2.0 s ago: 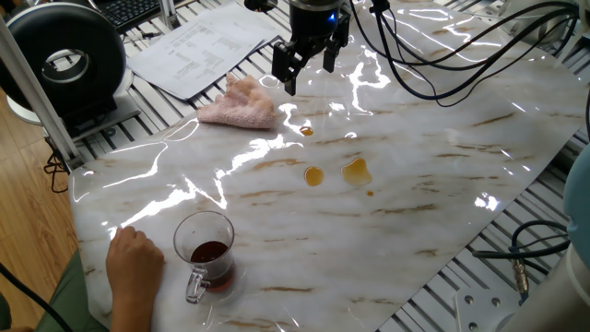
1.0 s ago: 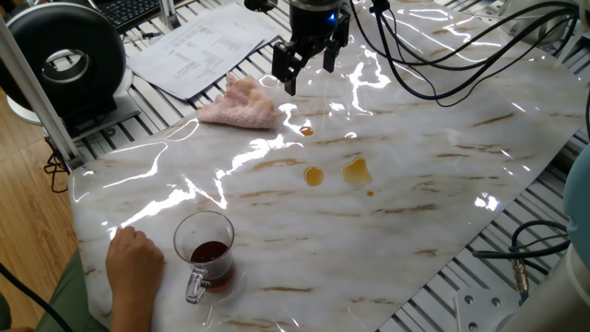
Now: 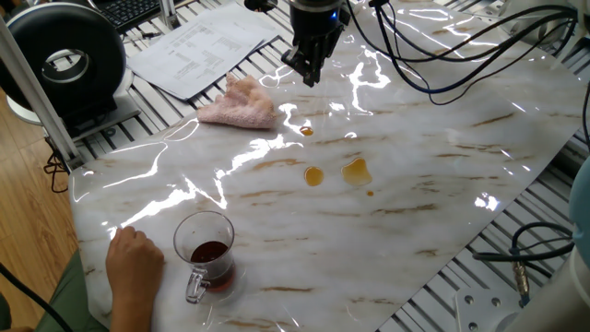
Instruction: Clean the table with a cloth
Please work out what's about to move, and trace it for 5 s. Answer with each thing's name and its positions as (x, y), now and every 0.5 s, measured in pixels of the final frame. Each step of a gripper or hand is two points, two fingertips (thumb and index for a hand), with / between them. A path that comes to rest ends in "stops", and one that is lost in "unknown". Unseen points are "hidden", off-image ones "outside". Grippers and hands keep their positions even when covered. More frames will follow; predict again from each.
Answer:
gripper: (311, 84)/(313, 83) (311, 84)/(312, 82) (309, 86)/(311, 85) (308, 87)/(310, 85) (298, 87)/(303, 83) (282, 86)/(292, 79) (261, 94)/(270, 87) (256, 100)/(266, 91) (246, 99)/(259, 87) (237, 104)/(253, 89) (240, 113)/(259, 91)

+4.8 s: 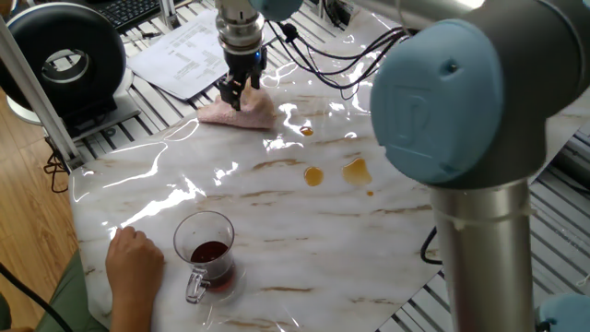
pink cloth: (241, 106) (243, 105) (247, 104) (261, 101) (279, 107) (298, 115) (306, 124) (297, 132) (290, 138) (280, 143) (276, 144)
human hand: (117, 231)/(128, 227) (117, 231)/(128, 227) (117, 231)/(128, 227) (117, 231)/(128, 227) (117, 231)/(128, 227) (117, 231)/(128, 227) (117, 231)/(128, 227) (117, 231)/(128, 227) (115, 237)/(126, 232) (105, 269)/(116, 259) (109, 288)/(121, 276)
gripper: (235, 108)/(256, 87) (247, 113)/(257, 101) (249, 104)/(250, 103) (259, 99)/(260, 98) (286, 102)/(287, 101) (309, 114)/(310, 114) (301, 129)/(301, 129) (296, 132)/(296, 132) (282, 142)/(283, 142) stops

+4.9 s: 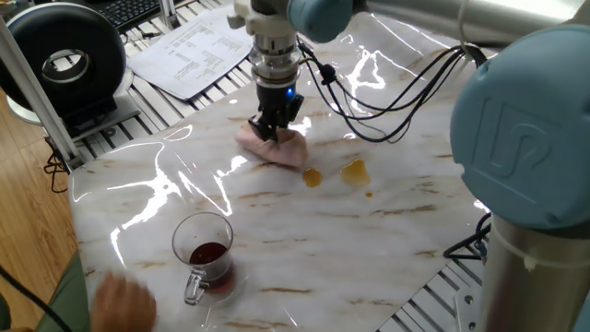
pink cloth: (274, 146) (284, 138) (291, 132) (306, 148) (320, 164) (316, 175) (318, 172) (323, 161) (325, 160) (325, 168) (344, 163)
glass mug of tea: (205, 256) (203, 256) (201, 255) (106, 257) (11, 258) (3, 265) stops
human hand: (100, 288)/(111, 275) (148, 288)/(162, 283) (186, 289)/(204, 289) (95, 291)/(112, 290) (4, 294)/(19, 290) (1, 288)/(12, 287) stops
gripper: (278, 141)/(278, 141) (291, 130)/(291, 130) (293, 128)/(293, 128) (312, 127)/(312, 126) (324, 147)/(324, 146) (317, 173)/(318, 172) (315, 174)/(315, 174) (325, 159)/(325, 159) (329, 154)/(329, 154) (321, 167)/(321, 167) (340, 160)/(341, 160)

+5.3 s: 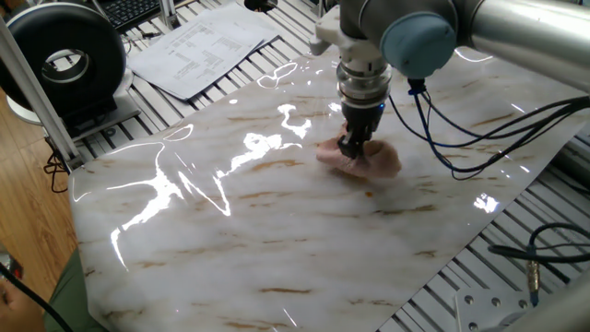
pink cloth: (360, 157) (362, 156) (372, 157) (378, 165) (372, 168) (361, 180) (345, 196) (336, 208) (343, 205) (368, 185) (383, 179)
glass mug of tea: (0, 260) (3, 251) (10, 241) (25, 235) (37, 233) (57, 221) (127, 176) (202, 136) (236, 133) (276, 140) (282, 151)
human hand: (1, 284)/(13, 281) (3, 278)/(17, 274) (11, 273)/(28, 269) (26, 270)/(46, 265) (39, 267)/(60, 263) (62, 248)/(82, 246) (129, 198)/(143, 196) (200, 152)/(210, 153) (231, 136)/(241, 144) (260, 125)/(275, 136) (270, 129)/(282, 140)
gripper: (360, 154)/(360, 154) (363, 152)/(364, 152) (379, 159)/(379, 158) (379, 166)/(379, 165) (365, 172)/(365, 171) (360, 178)/(360, 178) (343, 195)/(344, 194) (336, 205)/(337, 205) (347, 199)/(348, 199) (370, 181)/(370, 180) (387, 174)/(388, 173)

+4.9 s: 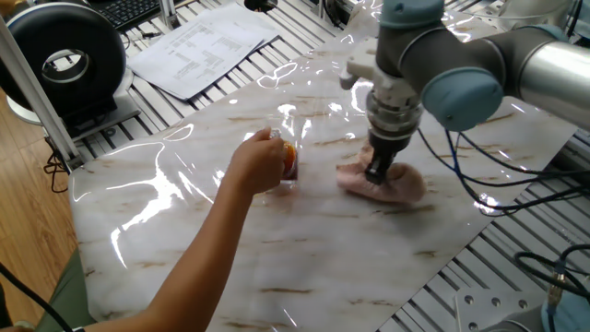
pink cloth: (381, 180) (394, 175) (396, 175) (397, 175) (397, 175) (397, 175) (395, 173) (393, 171) (390, 171) (382, 177) (373, 174)
glass mug of tea: (281, 150) (287, 153) (289, 153) (291, 153) (291, 154) (292, 154) (218, 145) (144, 136) (97, 132) (87, 138) hidden
human hand: (269, 129)/(281, 140) (273, 128)/(287, 139) (275, 126)/(288, 137) (276, 125)/(290, 136) (277, 125)/(291, 136) (278, 127)/(292, 137) (209, 136)/(225, 145) (140, 146)/(158, 153) (96, 153)/(115, 159) (84, 160)/(103, 166) outside
gripper: (381, 176)/(381, 176) (393, 172)/(394, 172) (396, 172)/(397, 171) (397, 172)/(397, 171) (397, 172)/(397, 172) (396, 173)/(397, 172) (396, 173)/(396, 172) (392, 169)/(392, 168) (392, 168)/(392, 168) (384, 174)/(384, 174) (378, 174)/(378, 173)

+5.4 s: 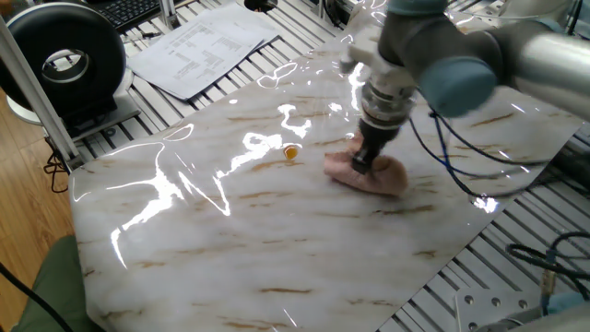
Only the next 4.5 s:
pink cloth: (366, 172) (346, 164) (320, 154) (301, 151) (279, 167) (257, 182) (277, 164) (298, 146) (320, 137) (336, 145)
gripper: (368, 169)/(368, 168) (343, 155)/(343, 155) (318, 148)/(318, 147) (295, 150)/(296, 149) (275, 162)/(275, 162) (259, 177)/(260, 177) (274, 169)/(274, 169) (300, 144)/(300, 144) (325, 132)/(325, 131) (333, 147)/(346, 130)

